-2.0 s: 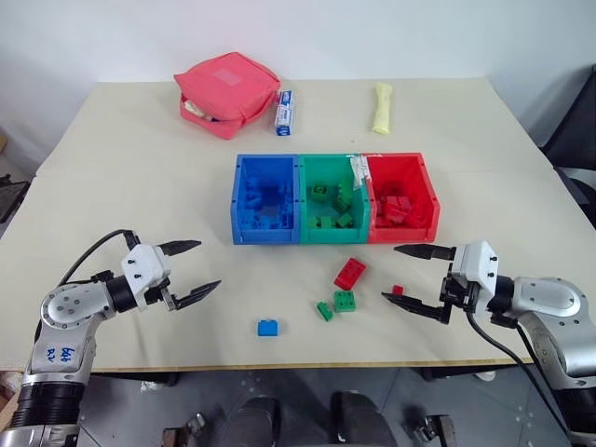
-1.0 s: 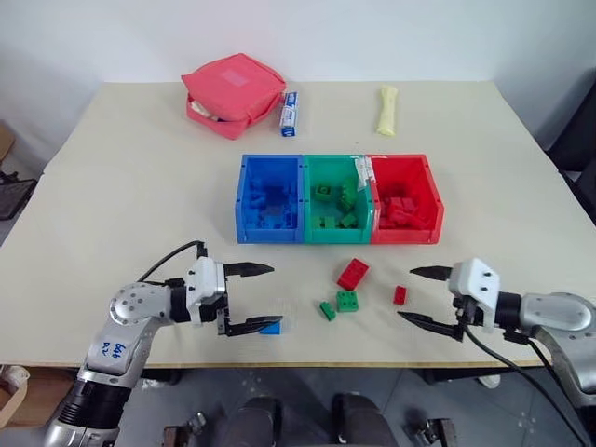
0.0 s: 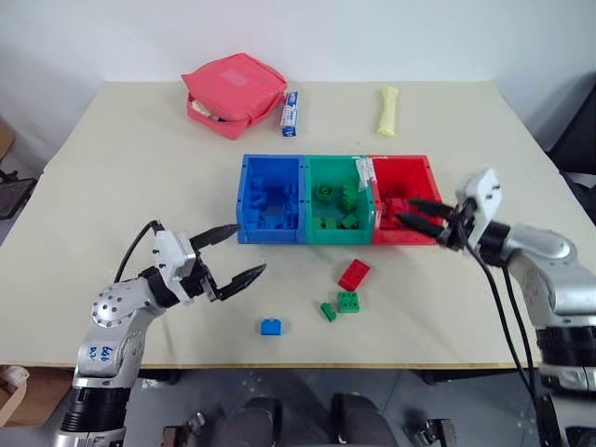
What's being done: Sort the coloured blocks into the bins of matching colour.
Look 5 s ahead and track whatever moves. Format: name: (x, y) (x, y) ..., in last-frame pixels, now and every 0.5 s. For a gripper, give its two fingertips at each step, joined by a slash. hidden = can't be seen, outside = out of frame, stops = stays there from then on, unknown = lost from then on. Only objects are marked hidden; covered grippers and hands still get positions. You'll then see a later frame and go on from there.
small red block: (411, 210) (400, 207) (397, 206) (395, 205) (396, 205) (395, 204) (395, 203) (395, 203) (392, 203) hidden hidden
large red block: (354, 275) (354, 275) (351, 274) (350, 274) (354, 271) (370, 232) (385, 194) (389, 187) (386, 188) hidden hidden
square green block: (348, 302) (348, 302) (346, 301) (345, 301) (343, 302) (343, 301) (343, 301) (343, 300) (340, 300) (338, 280) (331, 244)
left gripper: (240, 225)/(266, 264) (237, 231)/(262, 266) (251, 258)/(263, 303) (255, 260)/(266, 305) (254, 257)/(265, 301) (256, 241)/(271, 282) (258, 224)/(277, 264) (246, 233)/(265, 273) (255, 262)/(264, 306) (253, 263)/(263, 307) (244, 253)/(260, 294)
right gripper: (407, 200)/(395, 216) (415, 169)/(385, 193) (435, 248)/(425, 289) (359, 247)/(364, 291) (336, 264)/(346, 287) (366, 209)/(360, 233) (395, 153)/(375, 179) (394, 226)/(380, 264) (404, 271)/(398, 317) (378, 255)/(371, 300) (368, 216)/(354, 256)

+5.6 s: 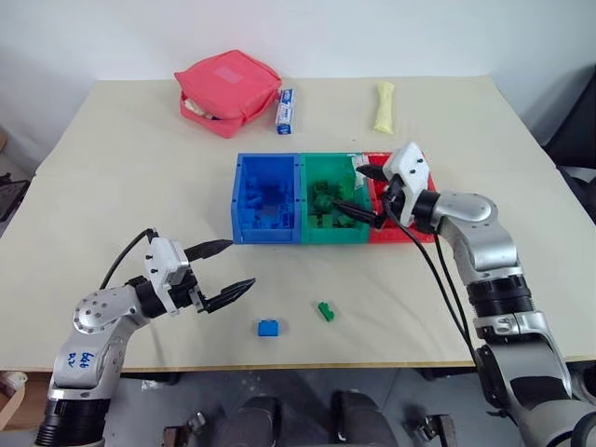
narrow green block: (326, 311) (327, 312) (326, 311) (328, 291) (341, 190) (343, 203) (340, 204) (345, 205) (351, 206) (348, 205) (346, 205)
blue block: (268, 328) (269, 328) (269, 328) (267, 328) (267, 329) (269, 329) (267, 328) (266, 286) (262, 216) (275, 195) (269, 206)
left gripper: (234, 242)/(256, 278) (234, 254)/(251, 294) (235, 268)/(247, 312) (234, 270)/(245, 316) (228, 244)/(248, 284) (204, 247)/(225, 284) (236, 290)/(242, 334) (271, 269)/(275, 304) (271, 205)/(282, 220) (272, 190)/(285, 209) (215, 234)/(232, 271)
right gripper: (356, 169)/(332, 203) (350, 223)/(337, 255) (332, 272)/(330, 297) (325, 281)/(326, 301) (342, 179)/(329, 195) (379, 210)/(369, 252) (407, 277)/(405, 327) (418, 269)/(406, 317) (441, 240)/(412, 280) (462, 219)/(425, 251) (447, 253)/(423, 293)

